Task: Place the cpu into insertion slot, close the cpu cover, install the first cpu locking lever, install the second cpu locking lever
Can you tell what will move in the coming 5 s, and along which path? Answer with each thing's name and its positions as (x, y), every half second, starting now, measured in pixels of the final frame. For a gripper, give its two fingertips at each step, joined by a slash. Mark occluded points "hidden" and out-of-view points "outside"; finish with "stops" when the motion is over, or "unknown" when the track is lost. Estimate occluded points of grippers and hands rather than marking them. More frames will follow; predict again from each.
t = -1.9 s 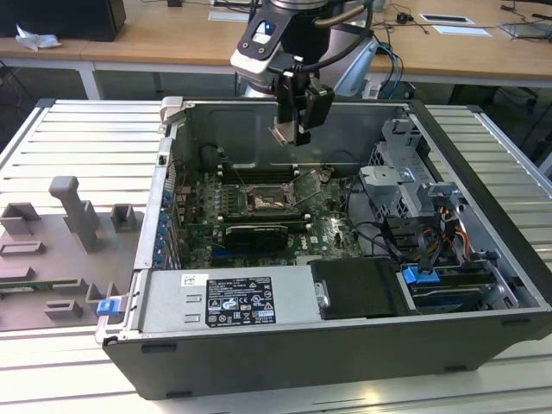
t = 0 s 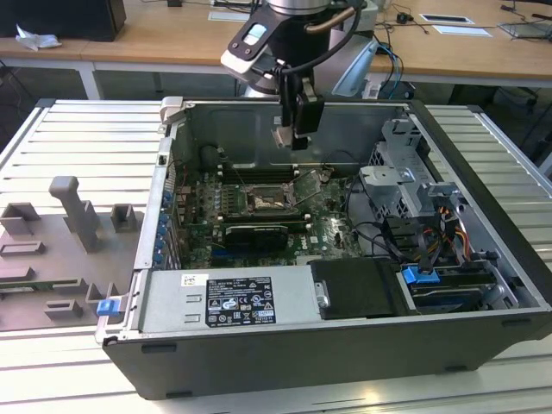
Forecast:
silver square CPU: (289, 135) (289, 137) (289, 139) (289, 140) (289, 142) (288, 144) (288, 146) (288, 148) (287, 150) stops
gripper: (298, 163)/(290, 143) (298, 165)/(289, 145) (298, 166)/(289, 146) (298, 167)/(289, 148) (298, 169)/(289, 149) (297, 171)/(289, 151) (297, 172)/(289, 153) (297, 174)/(288, 155) (297, 177)/(288, 157) stops

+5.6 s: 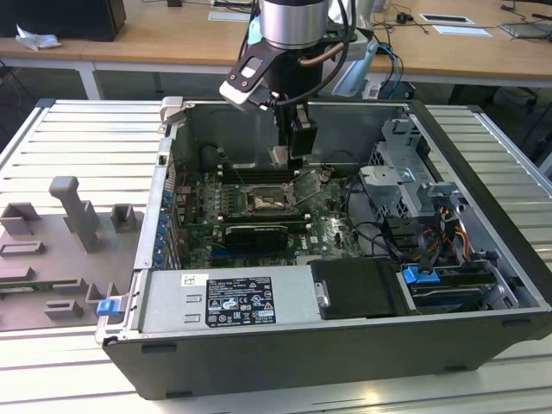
silver square CPU: (285, 155) (285, 157) (285, 158) (285, 159) (285, 161) (284, 163) (284, 165) (284, 166) stops
gripper: (294, 181)/(286, 161) (294, 183)/(286, 163) (294, 184)/(286, 165) (294, 185)/(286, 166) (294, 187)/(286, 167) (294, 188)/(286, 168) (293, 189)/(285, 170) (293, 190)/(285, 171) stops

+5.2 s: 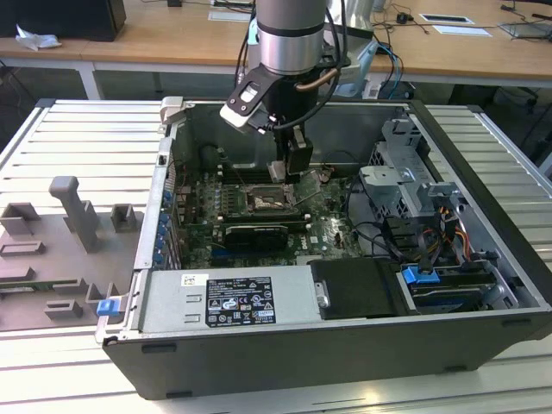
silver square CPU: (283, 171) (281, 174) (280, 177) (279, 179) (279, 180) (277, 181) (275, 181) (274, 180) stops
gripper: (292, 195)/(285, 175) (291, 198)/(283, 178) (289, 202)/(284, 182) (289, 204)/(284, 184) (289, 205)/(284, 186) (284, 207)/(279, 187) (283, 207)/(278, 187) (281, 206)/(278, 186) (281, 203)/(277, 184) stops

